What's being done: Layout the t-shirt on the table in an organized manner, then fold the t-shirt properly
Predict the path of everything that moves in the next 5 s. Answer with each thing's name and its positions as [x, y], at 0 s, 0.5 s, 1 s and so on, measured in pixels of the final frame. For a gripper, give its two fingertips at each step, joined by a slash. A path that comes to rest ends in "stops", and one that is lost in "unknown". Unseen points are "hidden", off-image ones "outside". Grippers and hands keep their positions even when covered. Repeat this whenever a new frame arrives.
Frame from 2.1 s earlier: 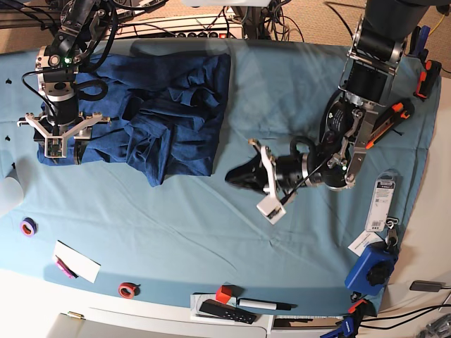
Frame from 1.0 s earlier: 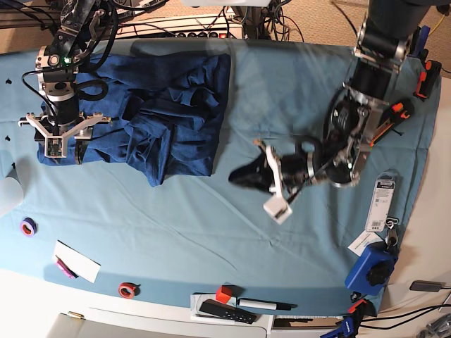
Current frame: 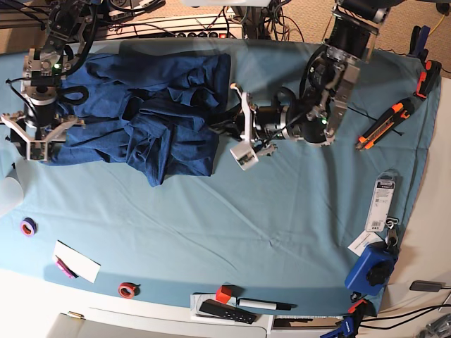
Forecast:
dark blue t-shirt: [139, 112] [139, 112] [137, 111] [137, 109] [137, 109] [137, 109] [137, 109] [141, 108] [152, 108] [164, 109] [172, 110]
robot's left gripper: [211, 131]/[211, 130] [196, 117]/[196, 116] [140, 64]/[139, 63] [127, 80]/[125, 64] [130, 83]/[129, 65] [130, 83]/[129, 65] [130, 83]/[129, 65] [132, 96]/[130, 77] [210, 168]/[201, 152] [239, 170]/[228, 155] [239, 170]/[228, 155]
robot's right gripper: [49, 154]/[31, 154] outside outside outside [33, 126]/[24, 118] [40, 124]/[37, 114] [58, 133]/[52, 123] [73, 132]/[69, 126] [78, 145]/[77, 144] [162, 139]/[160, 140] [187, 136]/[185, 137]

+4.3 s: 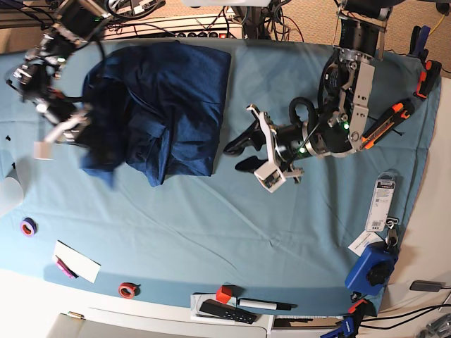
dark blue t-shirt: [161, 109] [169, 110] [177, 110] [183, 111] stops
robot's left gripper: [239, 171]/[228, 156] [239, 170]/[228, 155] [239, 170]/[228, 155] [239, 169]/[228, 155] [239, 162]/[228, 148] [250, 172]/[238, 158] [300, 193]/[287, 184] stops
robot's right gripper: [115, 154]/[114, 155] [188, 133]/[187, 134] [193, 138]/[191, 138] [215, 129]/[206, 134] [215, 140]/[205, 148] [230, 132]/[220, 141] [132, 151]/[122, 152] [138, 116]/[124, 116] [138, 119]/[138, 119] [137, 135]/[136, 135] [139, 133]/[135, 133]

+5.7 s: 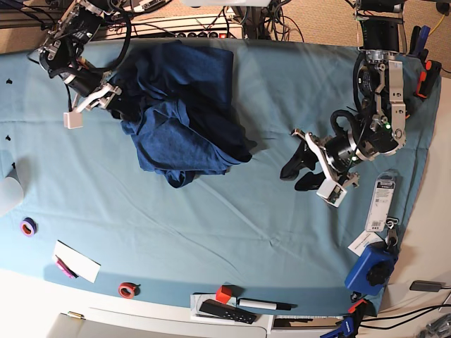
dark blue t-shirt: [183, 111] [183, 111] [183, 111] [183, 111] [188, 112] [195, 113] [194, 111] [192, 108] stops
robot's right gripper: [142, 114]/[133, 113] [137, 126]/[136, 126] [142, 112]/[133, 111] [137, 126]/[136, 126] [176, 111]/[176, 112] [240, 80]/[240, 80] [215, 69]/[215, 70] [215, 55]/[210, 62] [200, 92]/[190, 107] [159, 144]/[145, 147] [156, 167]/[144, 162]

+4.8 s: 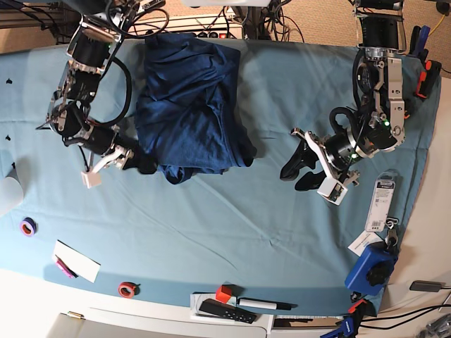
dark blue t-shirt: [192, 108] [192, 108] [192, 107] [190, 106] [190, 106] [190, 107] [161, 113] [114, 97] [84, 85] [79, 84] [77, 93]
robot's left gripper: [298, 191]/[285, 182] [293, 192]/[279, 182] [292, 192]/[279, 182] [282, 106]/[268, 92] [231, 71]/[215, 56] [220, 71]/[218, 69] [198, 103]/[196, 101] [148, 114]/[146, 111] [129, 114]/[128, 112] [123, 112]/[122, 110] [117, 132]/[116, 129]
robot's right gripper: [158, 163]/[146, 158] [154, 164]/[141, 158] [180, 154]/[171, 154] [174, 151]/[172, 151] [174, 151]/[172, 151] [174, 151]/[172, 151] [129, 147]/[127, 146] [65, 104]/[65, 102] [31, 82]/[31, 80] [27, 84]/[26, 83] [25, 84]/[25, 83]

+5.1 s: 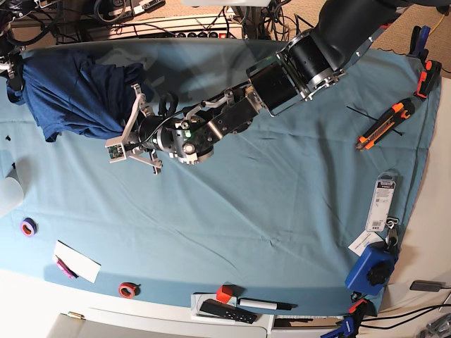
robot's left gripper: [116, 135]/[115, 132] [122, 141]/[115, 119] [132, 163]/[126, 141] [143, 204]/[130, 185] [258, 172]/[242, 153] [349, 98]/[331, 87] [374, 30]/[360, 27] [352, 9]/[345, 12] [312, 13]/[298, 9] [303, 30]/[288, 24] [288, 31]/[283, 29]
robot's right gripper: [24, 87]/[23, 85] [27, 95]/[23, 86] [3, 105]/outside outside outside [35, 63]/[27, 60] [88, 13]/[79, 11] outside [145, 6]/[135, 1] [157, 9]/[149, 5] [164, 8]/[163, 8]

